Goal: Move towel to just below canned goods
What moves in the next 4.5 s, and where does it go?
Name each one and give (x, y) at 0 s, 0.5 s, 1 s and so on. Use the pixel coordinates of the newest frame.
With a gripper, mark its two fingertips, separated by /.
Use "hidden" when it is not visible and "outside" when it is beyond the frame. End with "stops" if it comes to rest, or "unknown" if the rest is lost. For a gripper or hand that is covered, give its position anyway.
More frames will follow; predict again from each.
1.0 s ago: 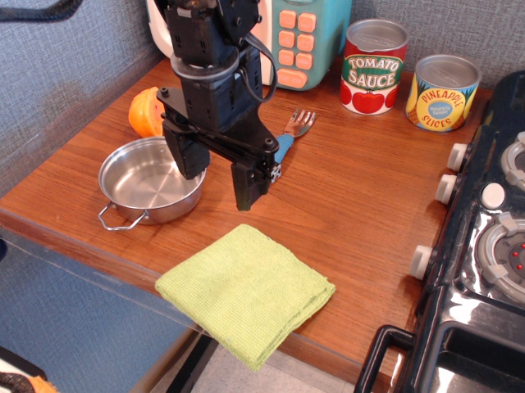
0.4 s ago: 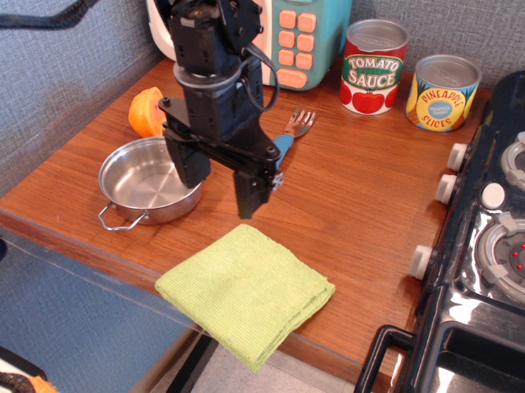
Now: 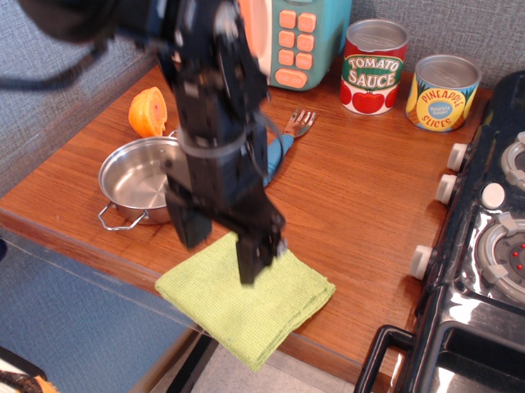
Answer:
folded green towel: (246, 293) (248, 290) (251, 286) (251, 286) (267, 271) (305, 234) (344, 197) (375, 169) (381, 176) (381, 176)
black robot gripper: (191, 246)/(247, 283) (200, 282)/(254, 320) (231, 260)/(288, 294) (231, 271)/(286, 301) (247, 256)/(301, 286) (285, 220)/(338, 244) (323, 183)/(376, 203) (357, 146)/(411, 162) (373, 106)/(438, 123) (295, 146)/(359, 169)

